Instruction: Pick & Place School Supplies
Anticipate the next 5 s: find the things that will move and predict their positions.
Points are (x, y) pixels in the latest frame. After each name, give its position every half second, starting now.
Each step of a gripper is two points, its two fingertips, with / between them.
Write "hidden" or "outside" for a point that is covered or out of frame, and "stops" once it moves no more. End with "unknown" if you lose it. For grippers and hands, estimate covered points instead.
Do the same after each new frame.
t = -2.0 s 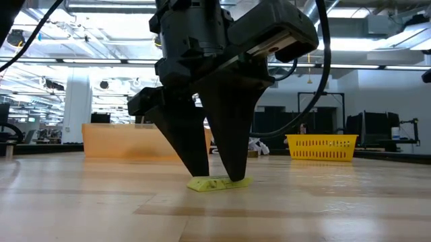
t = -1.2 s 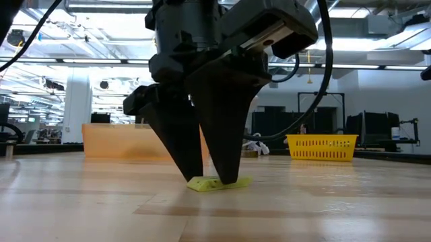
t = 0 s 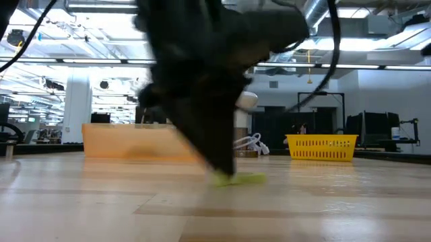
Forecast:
yellow eraser: (238, 179) (254, 170) (254, 170) (254, 170) (254, 170) (254, 170) (254, 170) (254, 170) (254, 170) (254, 169) (254, 167)
robot's left gripper: (229, 168)/(231, 168) (296, 123)/(297, 123) (248, 157)/(252, 159) (244, 147)/(245, 147) (251, 138)/(251, 138) (253, 147)/(253, 147) (245, 165)/(245, 165) (256, 151)/(256, 151) (255, 156)/(255, 156) (257, 165)/(257, 165) (254, 166)/(254, 166)
robot's right gripper: outside/(427, 53) outside outside outside outside outside outside outside/(369, 2) outside/(370, 2) stops

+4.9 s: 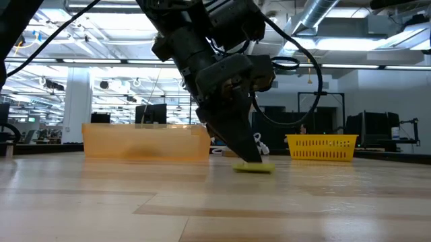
yellow eraser: (254, 167) (253, 163) (253, 163) (253, 163) (253, 163) (253, 163) (253, 163) (251, 154) (247, 139) (243, 123) (331, 71)
robot's left gripper: (256, 164)/(256, 164) (253, 167)/(253, 167) (249, 163)/(249, 163) (244, 117)/(248, 115) (223, 28)/(226, 19) (175, 38)/(176, 29) (170, 55)/(172, 47) (172, 53)/(173, 45) stops
robot's right gripper: outside/(372, 4) outside/(373, 6) outside/(372, 5) (362, 26)/(354, 27) (310, 68)/(295, 68) (273, 108)/(258, 112) (260, 149)/(245, 150) (255, 161)/(243, 161) (250, 179)/(245, 178) (242, 157)/(241, 157) (325, 80)/(324, 81)

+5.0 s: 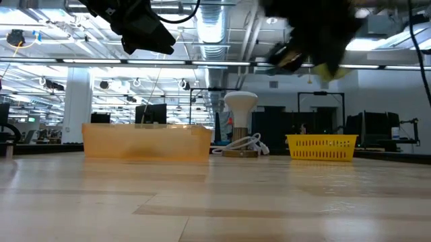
robot's left gripper: (173, 51)/(174, 44) (173, 51)/(174, 44) (173, 51)/(174, 42) (173, 49)/(174, 41) (179, 41)/(179, 32) outside outside outside (105, 23)/(92, 11) (110, 48)/(98, 38) (113, 65)/(105, 58)
robot's right gripper: (325, 80)/(324, 81) outside outside outside outside outside outside outside outside outside/(404, 31) (413, 38)/(379, 49)

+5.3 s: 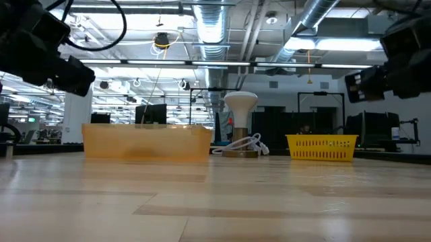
robot's left gripper: (94, 79)/(77, 70) (97, 104)/(81, 100) (95, 101)/(79, 95) (94, 101)/(78, 95) (98, 98)/(82, 93) (101, 113)/(88, 111) (100, 111)/(87, 109) (101, 108)/(88, 104) (103, 33)/(90, 22) (102, 23)/(89, 11) (102, 23)/(89, 11)
robot's right gripper: (385, 79)/(359, 86) (375, 127)/(353, 131) (356, 66)/(338, 76) (348, 84)/(342, 88) (364, 85)/(351, 89) (358, 90)/(347, 93) (359, 86)/(349, 91) stops

